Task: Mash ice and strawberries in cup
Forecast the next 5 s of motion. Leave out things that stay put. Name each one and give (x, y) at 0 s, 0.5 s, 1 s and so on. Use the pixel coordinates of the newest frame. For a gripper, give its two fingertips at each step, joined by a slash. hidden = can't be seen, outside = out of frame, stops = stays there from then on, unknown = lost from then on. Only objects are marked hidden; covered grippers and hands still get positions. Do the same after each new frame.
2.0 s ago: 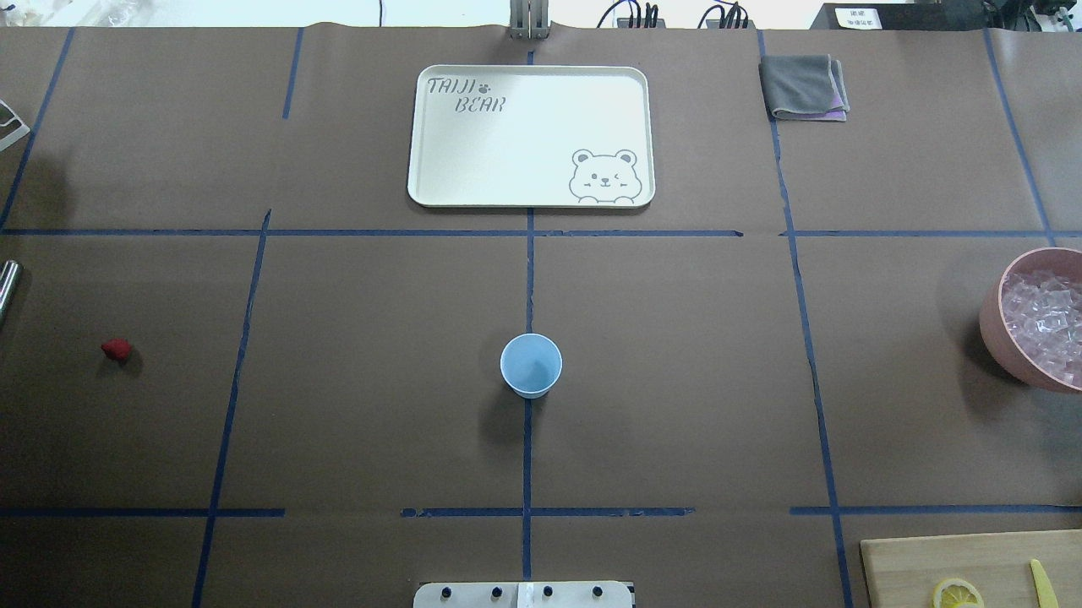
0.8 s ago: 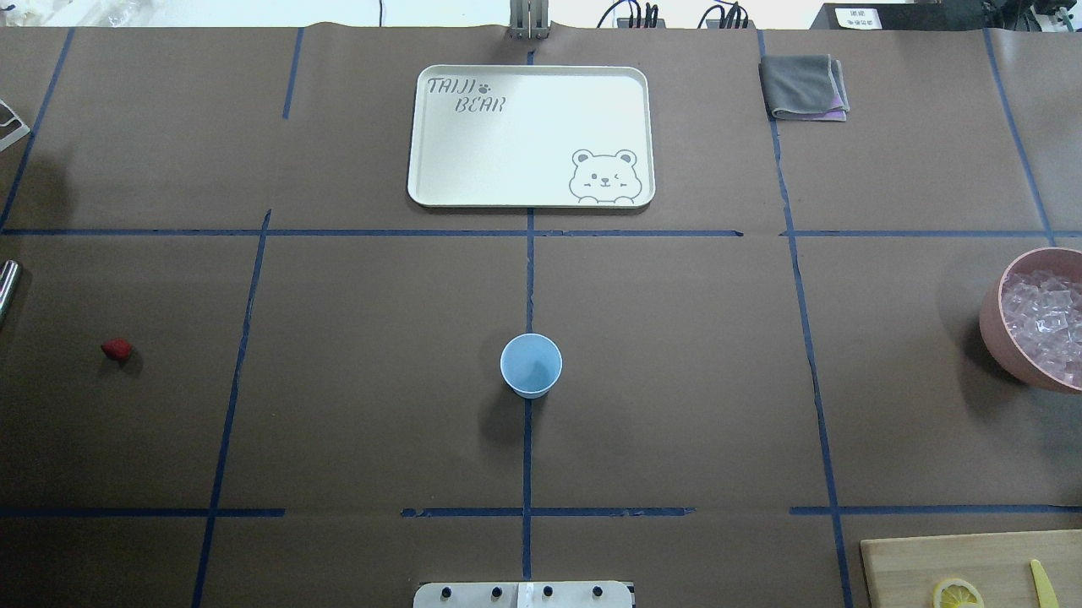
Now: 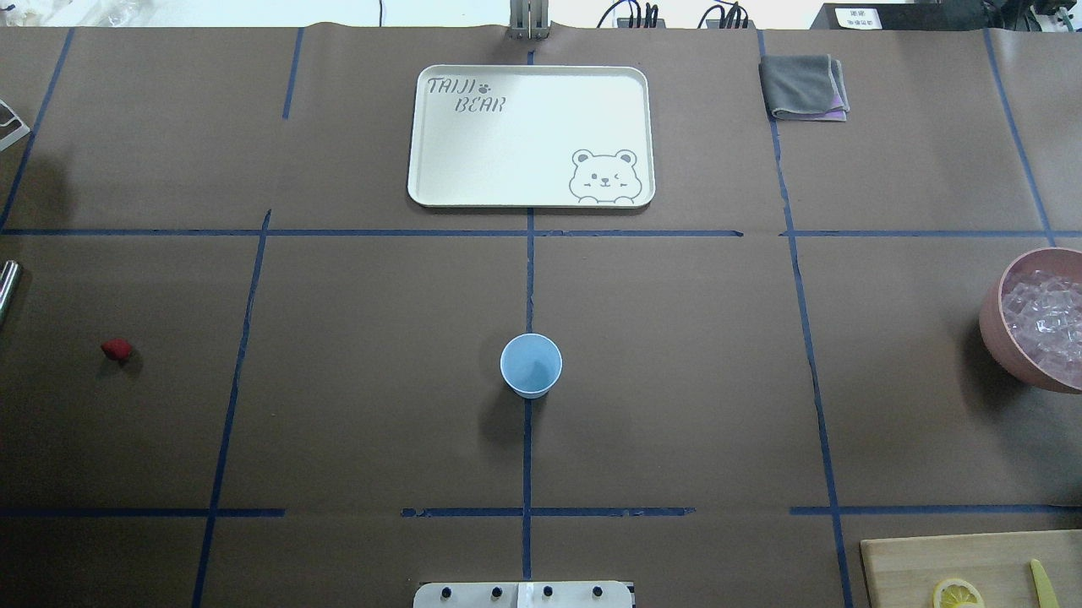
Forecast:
robot's right gripper: outside (1069, 260)/outside (1052, 272)/outside (1044, 280)/outside (1039, 290)/outside (1037, 293)/outside (1037, 293)/(1080, 289) (1038, 295)/(1080, 291) (1035, 297)/(1078, 293) (1035, 298)/(1075, 295) (1039, 299)/(1069, 297)

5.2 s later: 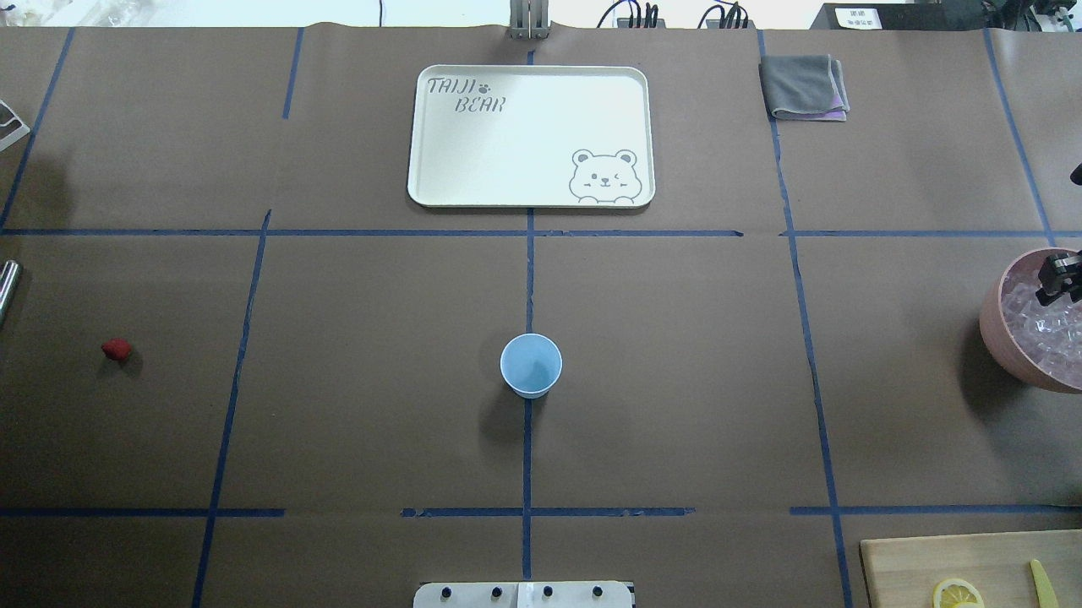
clear ice cube: (1048, 299) (1048, 299) (1050, 295) (1045, 256) (976, 206) (809, 208) (629, 280) (554, 344) (532, 357) (524, 357) (520, 361)
robot's right gripper: (1040, 299)/(1066, 297) (1043, 298)/(1062, 296) (1044, 295)/(1061, 293) (1053, 259)/(1070, 257) (976, 190)/(993, 188) (783, 200)/(800, 200) (610, 279)/(628, 281) (547, 349)/(566, 350) (528, 354)/(546, 355) (520, 352)/(539, 353) (514, 350)/(543, 351)

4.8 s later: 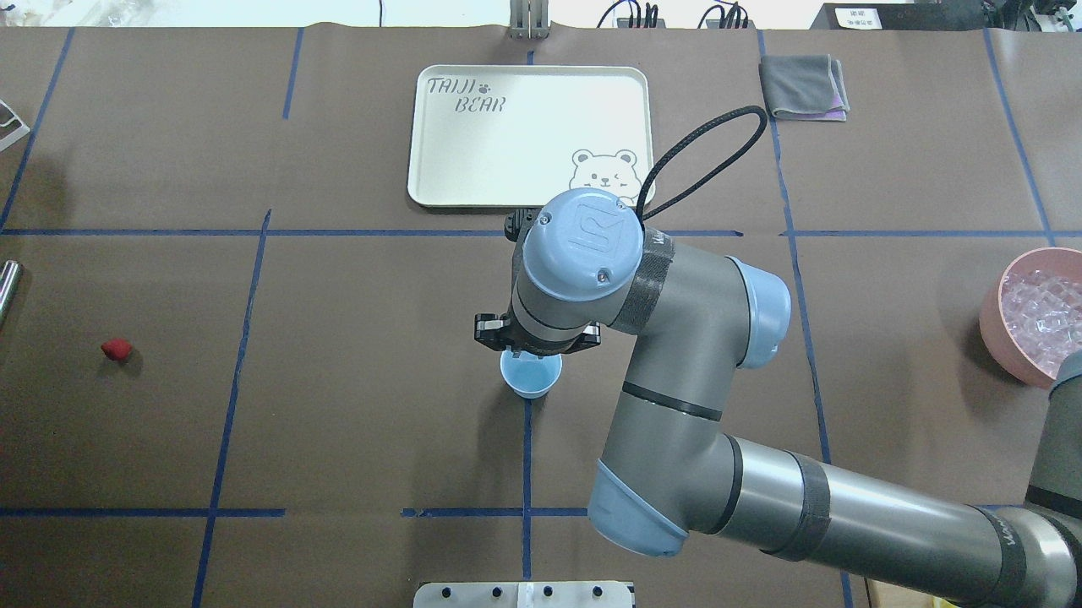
robot's right gripper: (518, 351)/(538, 351) (507, 349)/(550, 350) (502, 329)/(572, 333) (594, 280)/(670, 284) (762, 234)/(839, 238) (949, 244)/(1022, 226) (1062, 276)/outside (1068, 287)/outside (1042, 302)/outside (1029, 319)/(1071, 296) (1030, 324)/(1068, 305)

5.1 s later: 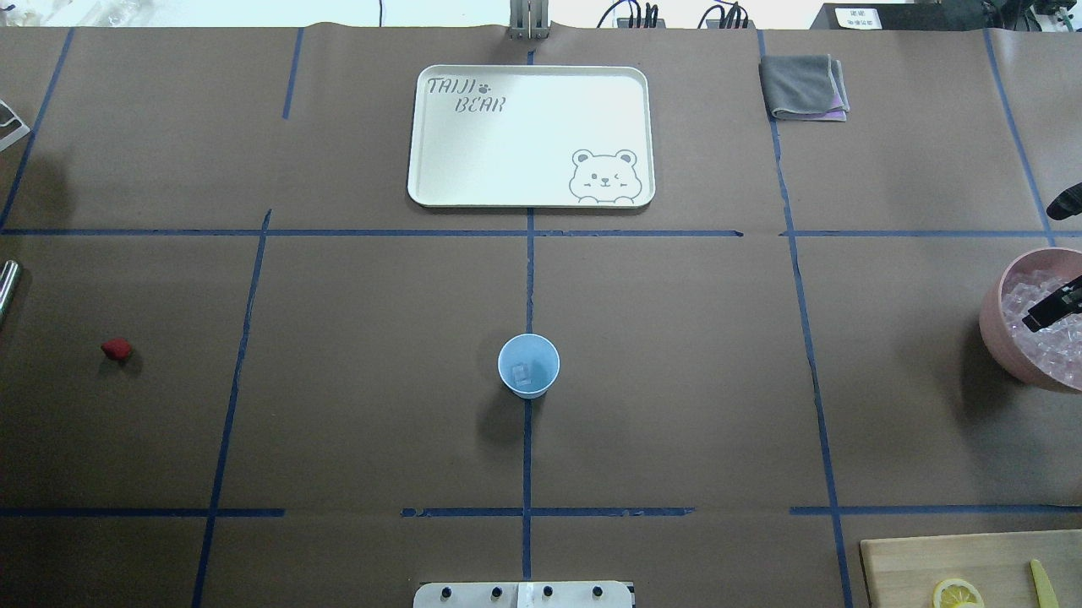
clear ice cube: (1036, 329) (1036, 329) (1036, 329) (1036, 329) (1036, 329) (1036, 329) (1036, 329) (1036, 329) (1036, 329) (1033, 319) (992, 281)
robot's right gripper: (1030, 325)/(1067, 305) (1031, 326)/(1065, 309) (1032, 327)/(1065, 310) (1031, 328)/(1062, 312) (1031, 330)/(1061, 315) (1031, 331)/(1062, 316) (1032, 332)/(1062, 318) (1034, 331)/(1057, 320) (1037, 330)/(1053, 322) (1036, 322)/(1048, 316) (1007, 282)/(1021, 275)

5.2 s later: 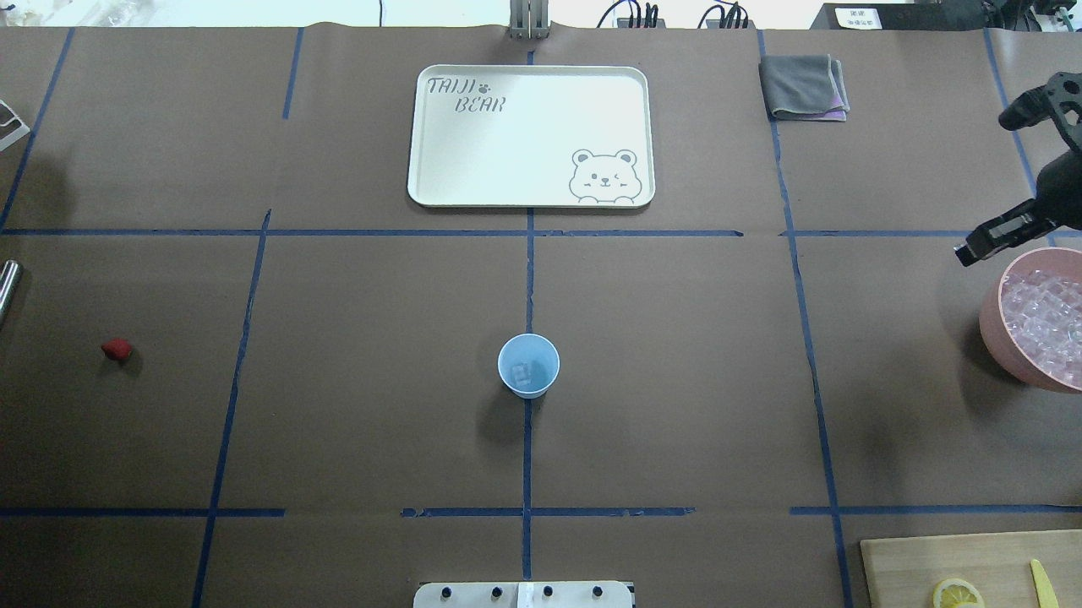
clear ice cube: (960, 257) (738, 261) (556, 299) (506, 335) (509, 345) (516, 354) (523, 362) (529, 366) stops
robot's right gripper: (953, 259)/(968, 253) (716, 260)/(733, 259) (547, 299)/(565, 301) (495, 337)/(512, 339) (507, 353)/(524, 355) (516, 361)/(533, 362) (517, 362)/(533, 364) (508, 360)/(543, 364) (489, 355)/(559, 363) (504, 348)/(578, 356) (643, 323)/(724, 326)

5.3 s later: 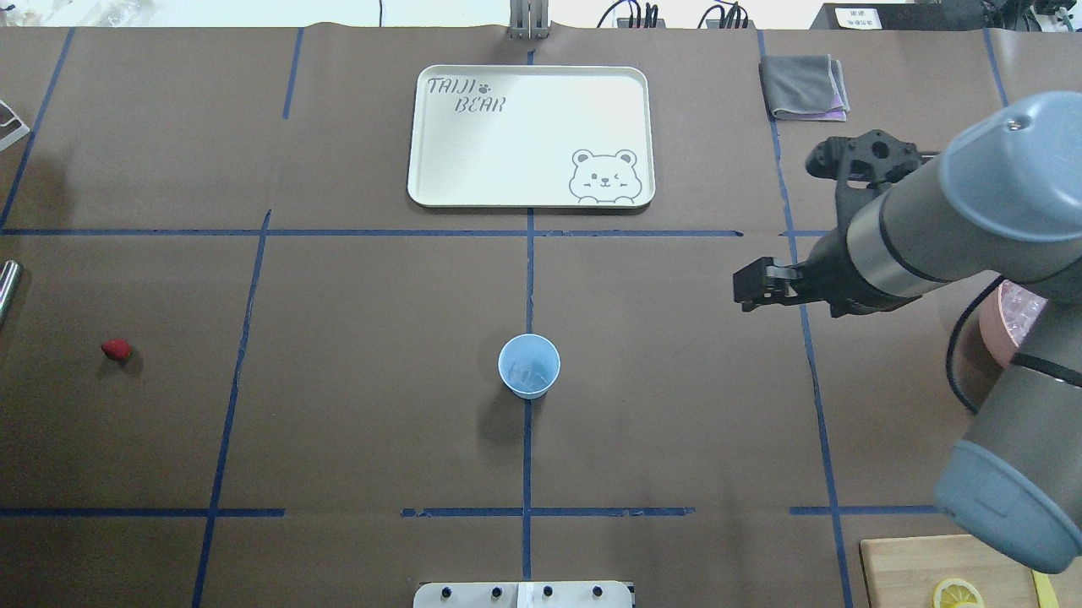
robot's right gripper: (745, 304)/(826, 308) (916, 313)/(993, 314) (1036, 328)/outside (1058, 325)/outside (1065, 327)/outside (1068, 333)/outside (1065, 335)/outside (1061, 333)/outside stops

